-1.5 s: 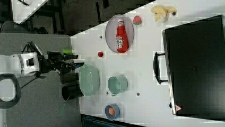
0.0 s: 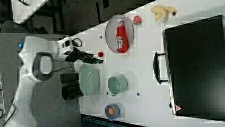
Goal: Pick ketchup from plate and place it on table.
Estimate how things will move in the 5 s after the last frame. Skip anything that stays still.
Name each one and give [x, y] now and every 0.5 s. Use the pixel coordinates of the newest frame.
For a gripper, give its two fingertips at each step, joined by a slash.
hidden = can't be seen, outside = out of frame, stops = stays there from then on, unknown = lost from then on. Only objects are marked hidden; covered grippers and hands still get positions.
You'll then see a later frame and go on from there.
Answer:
red ketchup bottle: [122, 37] [122, 37] [122, 37] [121, 37] [116, 34] [112, 32] [105, 31] [93, 38] [103, 50] [123, 65] [131, 69]
black robot gripper: [103, 61]/[94, 55] [113, 47]/[105, 46] [120, 44]/[111, 43] [125, 41]/[116, 41] [122, 39]/[114, 39] [119, 38]/[111, 38] [114, 39]/[106, 39] [102, 47]/[94, 47] [111, 60]/[103, 59] [130, 75]/[121, 71] [131, 74]/[120, 69]

